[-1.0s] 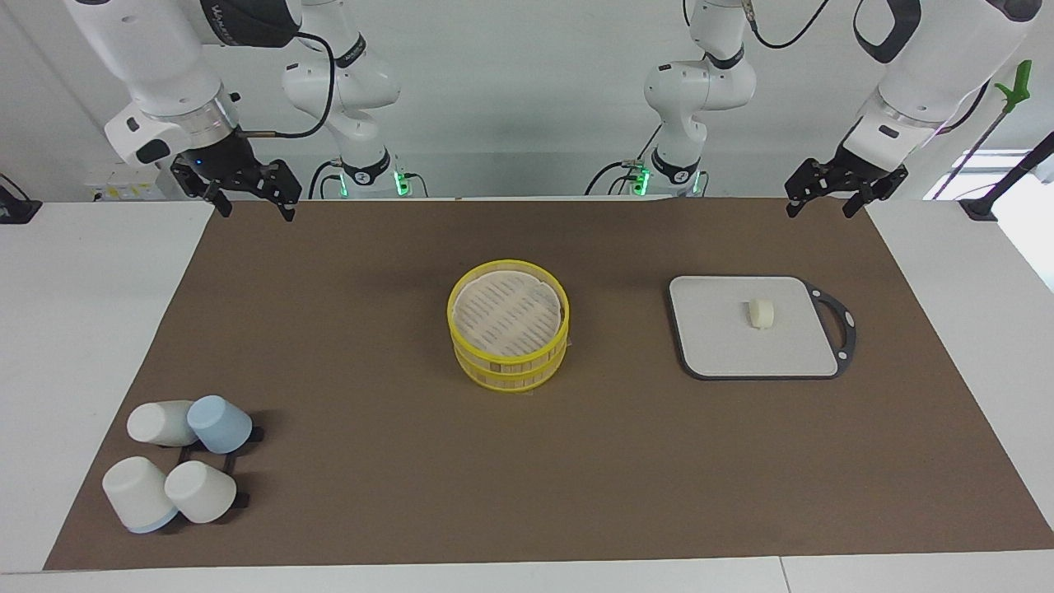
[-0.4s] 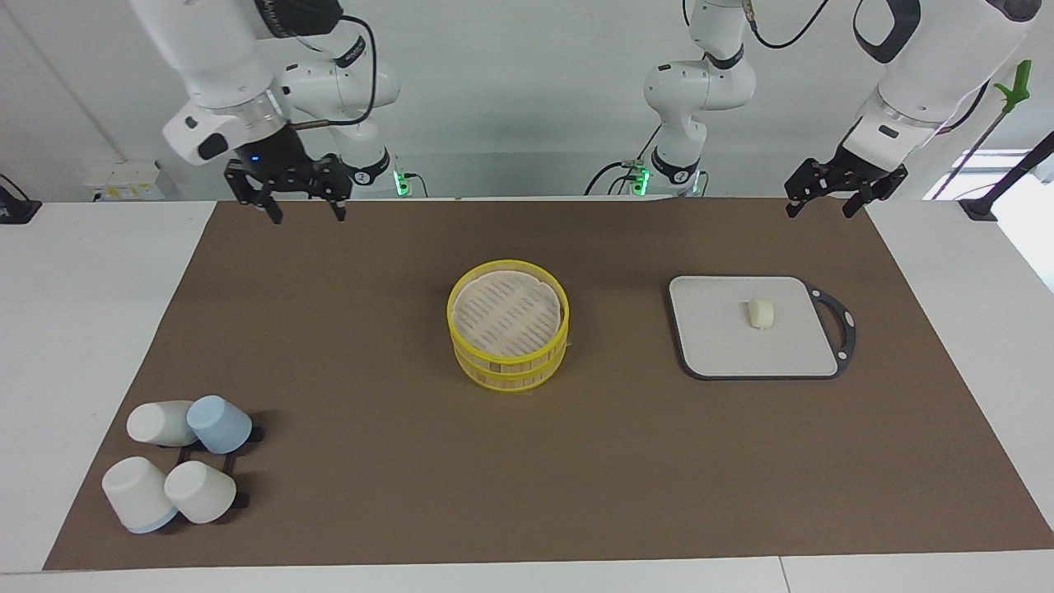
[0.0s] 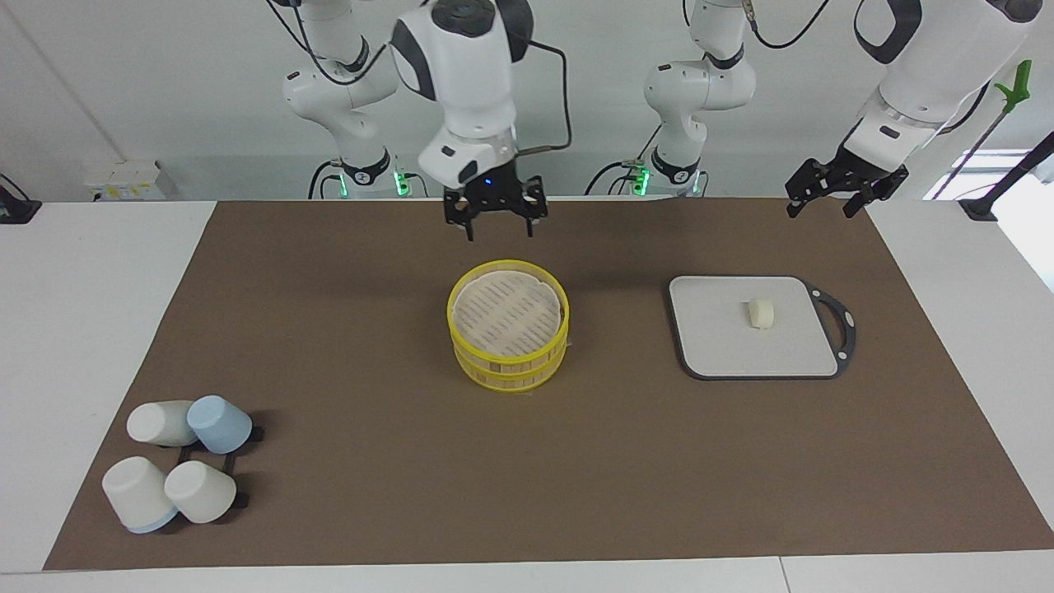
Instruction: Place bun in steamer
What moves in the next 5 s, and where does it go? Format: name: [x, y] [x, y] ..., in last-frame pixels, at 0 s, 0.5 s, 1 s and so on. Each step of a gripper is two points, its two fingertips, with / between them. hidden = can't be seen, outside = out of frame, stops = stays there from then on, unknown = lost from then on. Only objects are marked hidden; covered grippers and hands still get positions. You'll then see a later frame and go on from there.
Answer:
yellow-rimmed steamer lid: [509, 315] [509, 315] [509, 315] [509, 315] [469, 290] [278, 259] [198, 269] [202, 270] [312, 263] [433, 291] [501, 313]
small white bun: [761, 313] [761, 313] [761, 313] [761, 313] [759, 310] [629, 305] [534, 326] [524, 337] [524, 338] hidden hidden
robot's left gripper: [795, 214]/[847, 213] [772, 263]/[819, 265] [748, 308]/[791, 312] [749, 314]/[775, 317] [750, 309]/[761, 309] [620, 304]/[631, 301] [523, 330]/[534, 327] [507, 340]/[536, 334] [588, 300]/[630, 285] [748, 250]/[795, 245] [767, 222]/[818, 221]
robot's right gripper: [474, 239]/[528, 235] [533, 297]/[581, 293] [548, 298]/[579, 295] [559, 304]/[565, 303] [533, 284]/[538, 283] [346, 241]/[352, 240] [266, 241]/[271, 240] [271, 242]/[276, 241] [331, 245]/[336, 244] [532, 270]/[537, 269] [556, 309]/[560, 308]

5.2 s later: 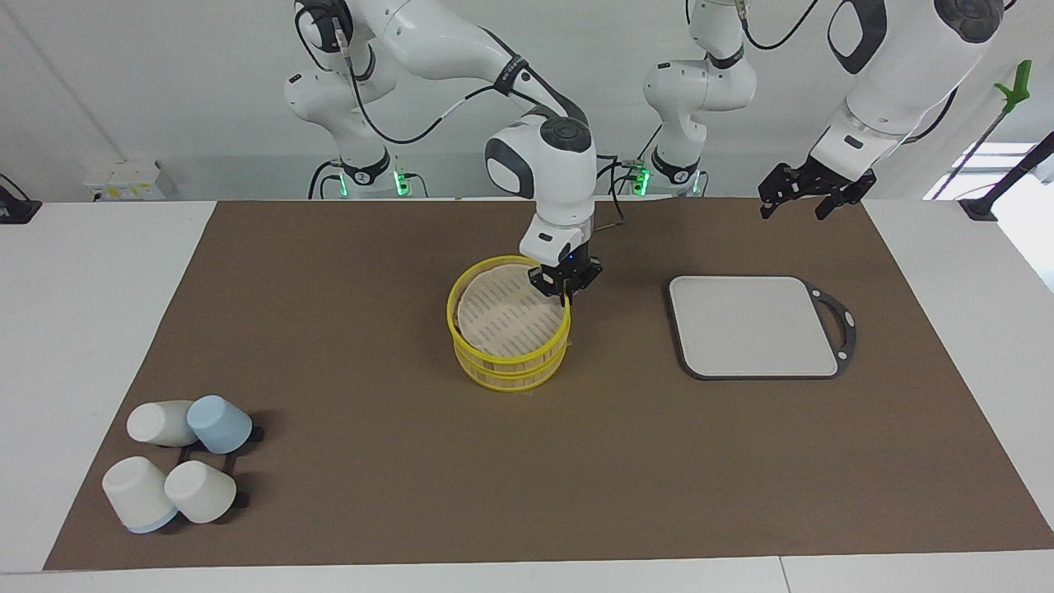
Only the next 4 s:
robot's left gripper: [768, 215]/[819, 215] [776, 215]/[827, 215] [782, 217]/[835, 216] stops
robot's right gripper: [562, 305]/[566, 304] [564, 311]/[568, 310] [564, 313]/[571, 312] [546, 309]/[587, 305] [458, 277]/[512, 278] [295, 224]/[355, 223] [264, 228]/[323, 229] [256, 232]/[316, 234] [243, 232]/[302, 235]

